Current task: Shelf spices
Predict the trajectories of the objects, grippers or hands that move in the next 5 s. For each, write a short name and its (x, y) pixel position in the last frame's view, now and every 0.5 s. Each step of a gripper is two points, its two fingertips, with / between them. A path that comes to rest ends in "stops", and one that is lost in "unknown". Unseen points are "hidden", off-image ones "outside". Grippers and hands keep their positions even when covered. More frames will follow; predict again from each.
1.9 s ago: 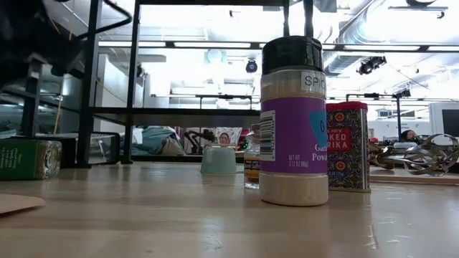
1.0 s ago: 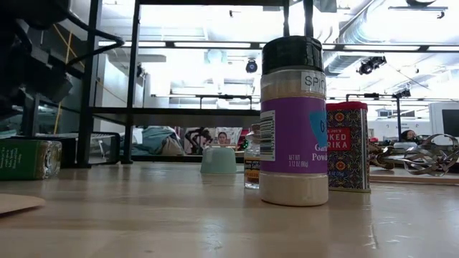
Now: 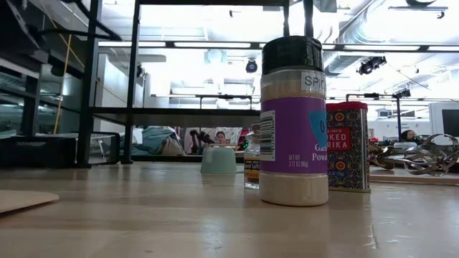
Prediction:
green-labeled spice jar: hidden hidden hidden hidden hidden hidden (1, 158) (3, 158) (5, 156) (6, 156) (14, 159)

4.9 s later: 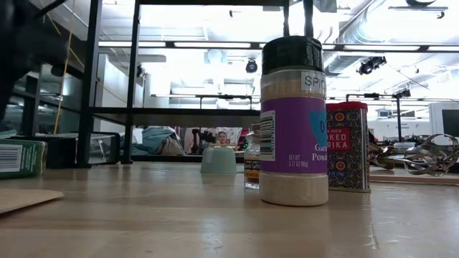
green-labeled spice jar: (7, 159) (40, 160) (73, 160) (80, 161) (80, 161) (80, 160) (82, 160) (101, 122) (138, 45) (169, 11) (199, 5)
left gripper: outside outside (120, 130)/(129, 123) (64, 103)/(64, 99) (45, 113)/(33, 109) (45, 142)/(37, 136) (53, 166)/(54, 159) (72, 143)/(81, 135) (104, 70)/(119, 65) (137, 42)/(154, 41) (168, 33)/(184, 33)

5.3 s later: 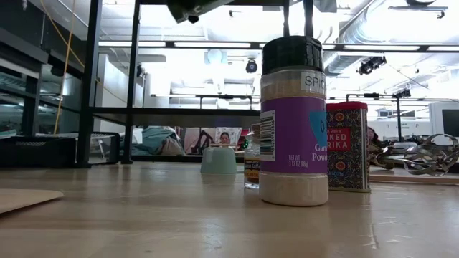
green-labeled spice jar: (208, 1) (208, 1) (221, 2) hidden hidden hidden hidden hidden hidden hidden (16, 83)
left gripper: (179, 23)/(194, 22) (180, 18)/(195, 19) (199, 29)/(217, 21) outside outside outside outside outside outside outside (50, 60)/(48, 66)

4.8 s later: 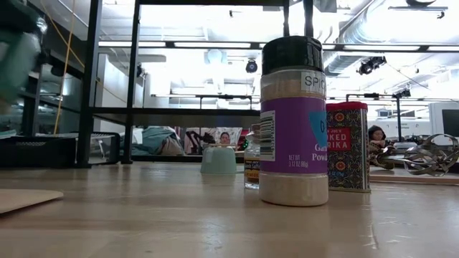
green-labeled spice jar: (9, 61) (26, 117) (22, 126) stops
black shelf rack: (199, 77) (199, 77) (199, 77) (199, 77) (199, 77) (199, 77) (199, 77) (208, 77) (219, 77) (228, 77) (228, 77)
left gripper: (42, 32)/(34, 37) (62, 102)/(67, 109) (68, 94)/(54, 97) (82, 25)/(55, 27) outside outside (84, 60)/(75, 56) (98, 48)/(91, 44) (116, 33)/(112, 28) (131, 21)/(128, 16) (127, 24)/(122, 20)

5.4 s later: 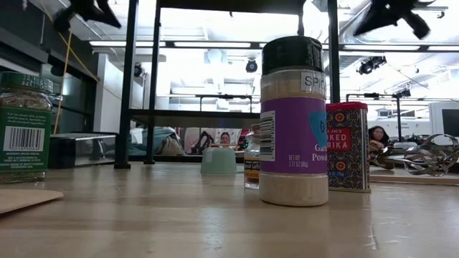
left gripper: (121, 27)/(115, 24) (127, 22)/(119, 19) (132, 17)/(122, 13) (135, 12)/(125, 8) (131, 7)/(120, 4) (128, 4)/(117, 1) outside outside outside outside outside
right gripper: (354, 35)/(358, 33) outside outside outside outside (344, 4)/(351, 3) (372, 6)/(378, 5) (389, 8)/(394, 6) outside outside outside

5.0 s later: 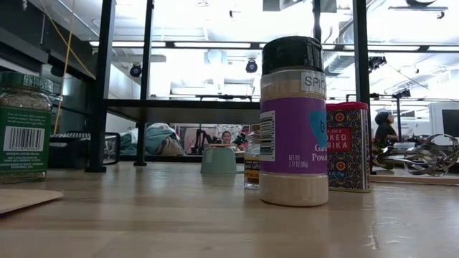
green-labeled spice jar: (22, 128) (22, 128) (22, 128) (22, 128) (22, 128) (22, 128) (21, 128) (22, 127) (26, 125) (31, 124) (34, 123)
left gripper: outside outside outside outside outside (6, 73)/(1, 75) (15, 87)/(11, 88) (25, 101)/(22, 102) (33, 104)/(27, 104) (43, 103)/(31, 104) (50, 102)/(34, 103)

